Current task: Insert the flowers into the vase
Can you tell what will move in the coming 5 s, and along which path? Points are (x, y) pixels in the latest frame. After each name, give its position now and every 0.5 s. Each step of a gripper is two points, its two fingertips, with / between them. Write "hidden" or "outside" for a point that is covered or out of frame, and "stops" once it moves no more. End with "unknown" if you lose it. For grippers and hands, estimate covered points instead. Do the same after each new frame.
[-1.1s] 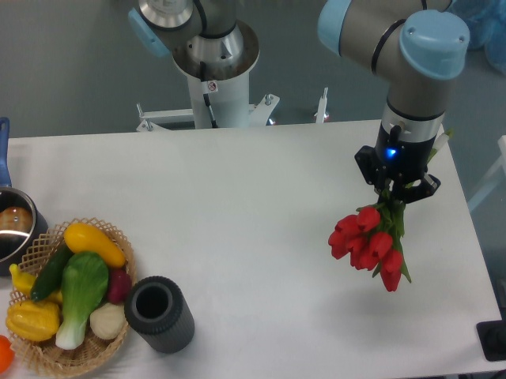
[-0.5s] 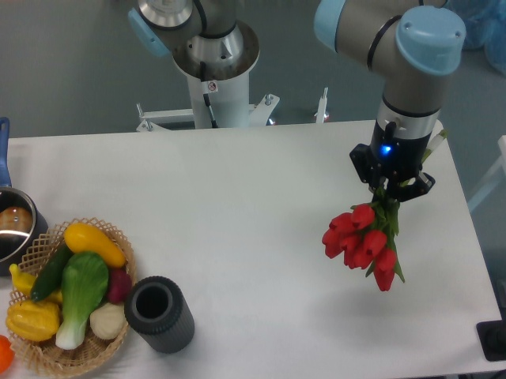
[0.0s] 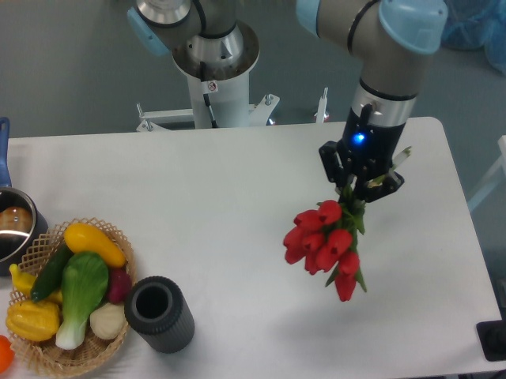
red tulip bouquet: (334, 234) (301, 255) (266, 272) (222, 272) (170, 258) (136, 264) (118, 259) (103, 255) (110, 263) (114, 268) (122, 280)
gripper: (346, 209)/(346, 209) (317, 233)/(317, 233) (283, 245)/(283, 245) (248, 251)/(248, 251) (196, 241)/(196, 241) (166, 252)/(166, 252) (150, 255)/(150, 255) (128, 250)/(128, 250) (133, 257)/(133, 257) (136, 263)/(136, 263) (143, 277)/(143, 277)

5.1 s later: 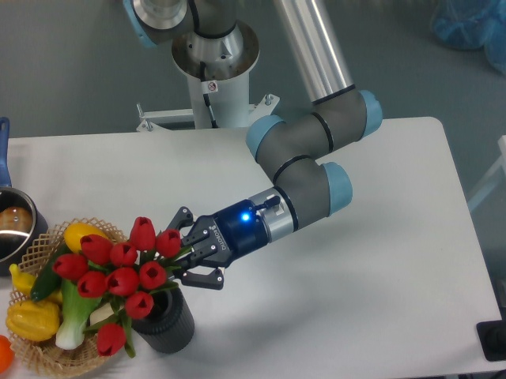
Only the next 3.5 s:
red tulip bouquet: (123, 281) (127, 287) (130, 292) (133, 298) (136, 304) stops
gripper: (143, 277)/(143, 277) (146, 279)/(146, 279) (149, 285)/(148, 282) (171, 307)/(148, 259) (181, 305)/(157, 258) (222, 294)/(191, 249) (299, 271)/(259, 235) (371, 244)/(325, 219)

